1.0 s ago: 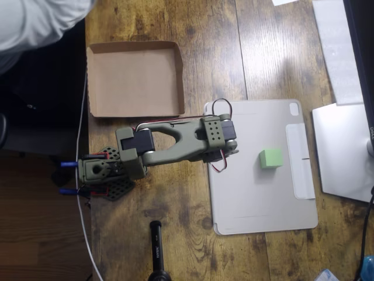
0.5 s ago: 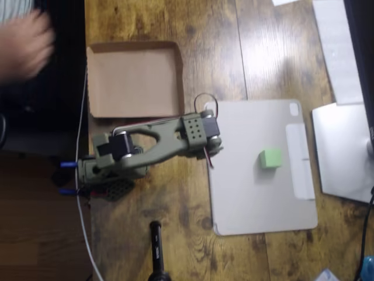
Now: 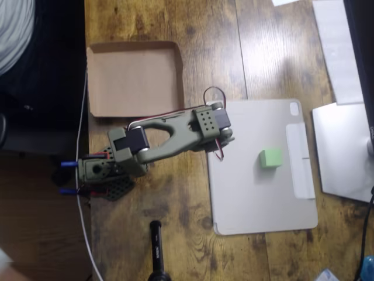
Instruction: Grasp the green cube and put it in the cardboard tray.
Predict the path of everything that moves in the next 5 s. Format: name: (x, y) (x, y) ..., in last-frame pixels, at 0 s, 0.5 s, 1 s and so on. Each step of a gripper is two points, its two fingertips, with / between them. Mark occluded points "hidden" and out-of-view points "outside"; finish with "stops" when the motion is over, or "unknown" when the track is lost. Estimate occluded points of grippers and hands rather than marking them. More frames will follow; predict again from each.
gripper: (178, 151)/(178, 151) (178, 150)/(178, 150) (185, 147)/(185, 147) (197, 150)/(197, 150) (208, 149)/(208, 149) (242, 156)/(246, 154) (261, 167)/(270, 163) (252, 167)/(262, 163) (251, 167)/(253, 166) (241, 170)/(243, 169) (229, 164)/(233, 162)

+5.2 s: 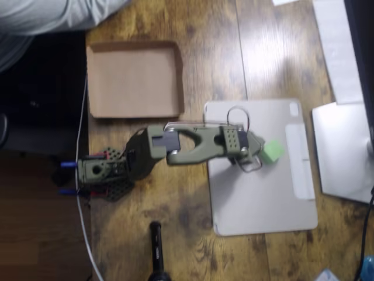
green cube: (272, 151) (272, 151) hidden (273, 150) (275, 150) (274, 149) (263, 143) (216, 117) (168, 91) (160, 85) (161, 84)
gripper: (229, 165)/(245, 156) (250, 166)/(272, 153) (249, 160)/(272, 147) (241, 150)/(263, 138) (254, 154)/(277, 142) (254, 160)/(279, 150) (250, 160)/(255, 158) (193, 110)/(195, 106) (152, 99)/(154, 94) (153, 99)/(164, 79) (174, 155)/(175, 155)

